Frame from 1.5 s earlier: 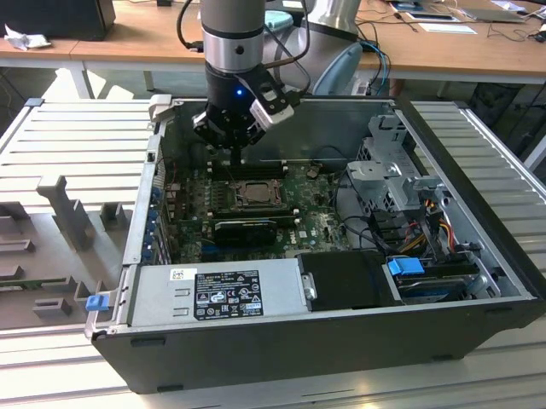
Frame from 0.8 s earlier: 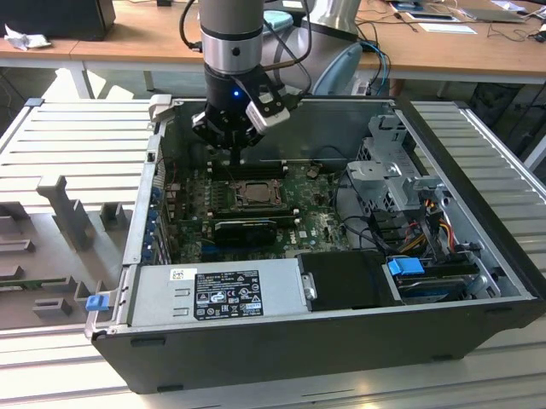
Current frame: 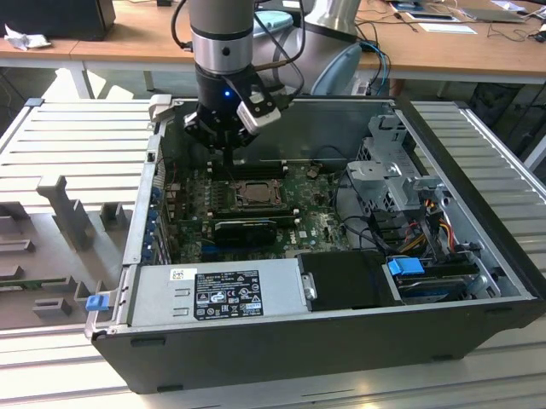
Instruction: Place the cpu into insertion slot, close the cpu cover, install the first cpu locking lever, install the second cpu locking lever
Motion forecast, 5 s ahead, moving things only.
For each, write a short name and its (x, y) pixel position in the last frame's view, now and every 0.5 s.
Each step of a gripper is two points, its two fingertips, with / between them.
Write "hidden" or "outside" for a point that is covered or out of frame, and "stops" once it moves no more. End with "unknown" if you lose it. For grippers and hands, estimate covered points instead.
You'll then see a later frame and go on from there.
gripper: (228, 166)/(228, 166) (225, 166)/(225, 166) (223, 166)/(223, 166) (222, 166)/(222, 166) (222, 166)/(221, 166) (222, 166)/(221, 166) (218, 166)/(218, 166) (215, 166)/(215, 166) (213, 165)/(213, 165) stops

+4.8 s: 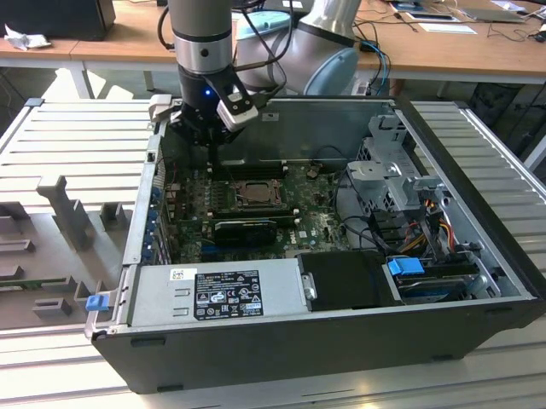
metal CPU locking lever: (230, 174) (235, 174) (240, 174) (245, 174) (251, 174) stops
gripper: (214, 162)/(214, 162) (219, 162)/(218, 162) (225, 162)/(225, 162) (230, 162)/(230, 162) (237, 163)/(237, 163) (243, 163)/(242, 163) stops

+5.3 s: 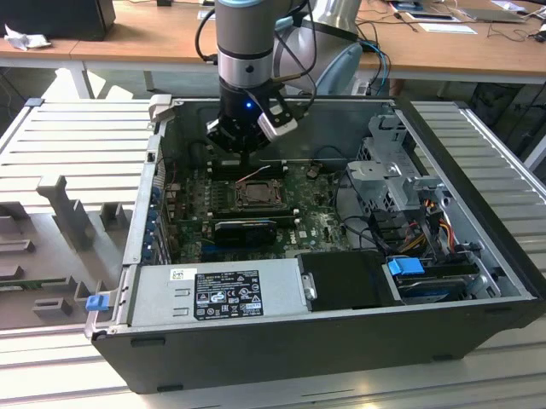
gripper: (245, 167)/(244, 167) (247, 167)/(246, 167) (250, 169)/(250, 169) (251, 171)/(251, 171) (253, 171)/(252, 171) (254, 171)/(253, 171) (255, 171)/(255, 171) (256, 169)/(255, 169) stops

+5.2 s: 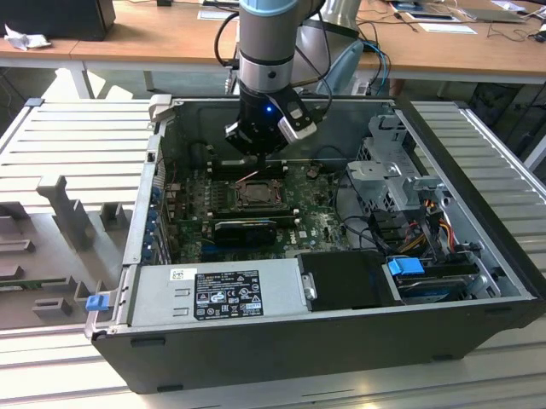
gripper: (260, 169)/(260, 169) (261, 168)/(260, 168) (260, 170)/(260, 170) (263, 171)/(263, 171) (263, 173)/(263, 173) (264, 175)/(264, 175) (264, 177)/(264, 177) (264, 178)/(264, 178) (265, 180)/(264, 180) (265, 180)/(264, 180) (265, 175)/(265, 175)

